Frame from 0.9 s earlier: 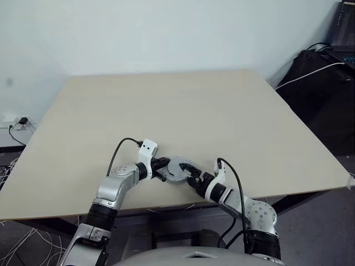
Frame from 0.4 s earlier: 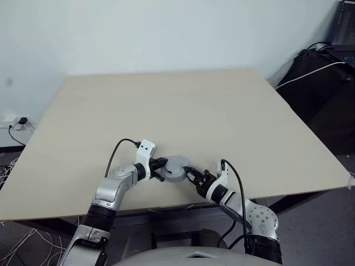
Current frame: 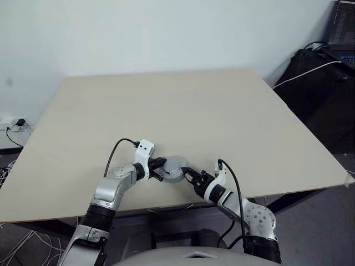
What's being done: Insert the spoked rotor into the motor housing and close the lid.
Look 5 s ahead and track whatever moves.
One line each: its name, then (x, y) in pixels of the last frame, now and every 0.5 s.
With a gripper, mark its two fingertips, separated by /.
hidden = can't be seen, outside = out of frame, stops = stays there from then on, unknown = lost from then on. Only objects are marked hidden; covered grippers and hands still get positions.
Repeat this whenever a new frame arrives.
gray motor housing with lid: (174, 169) (172, 170) (170, 172) (168, 173) (166, 169) (161, 163) (157, 157) (155, 160) (153, 165) (146, 153) (131, 137)
left gripper: (166, 159)/(167, 172) (165, 160)/(166, 172) (164, 160)/(164, 173) (163, 152)/(165, 170) (154, 149)/(157, 167) (150, 155)/(154, 167) (147, 161)/(150, 167) (148, 162)/(149, 168) (149, 162)/(150, 169) (142, 149)/(143, 157) (129, 133)/(129, 141)
right gripper: (181, 168)/(183, 174) (179, 170)/(181, 175) (176, 173)/(179, 178) (175, 173)/(177, 178) (173, 169)/(175, 175) (169, 163)/(172, 169) (166, 157)/(169, 163) (164, 160)/(167, 166) (163, 165)/(165, 171) (165, 165)/(173, 168) (167, 171)/(181, 162)

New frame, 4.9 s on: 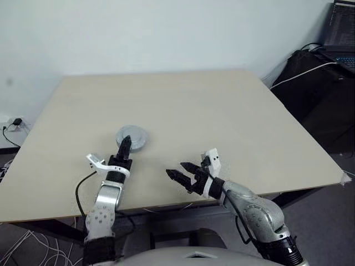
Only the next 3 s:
gray motor housing with lid: (132, 139) (128, 130) (128, 130) (125, 134) stops
left gripper: (129, 135)/(130, 142) (128, 126)/(128, 134) (128, 125)/(129, 133) (124, 128)/(125, 136) (118, 154)/(129, 155) (116, 167)/(138, 168) (112, 164)/(136, 164)
right gripper: (166, 170)/(180, 163) (170, 173)/(185, 160) (171, 174)/(187, 162) (172, 175)/(187, 163) (172, 178)/(188, 167) (183, 172)/(201, 164) (198, 168)/(220, 163)

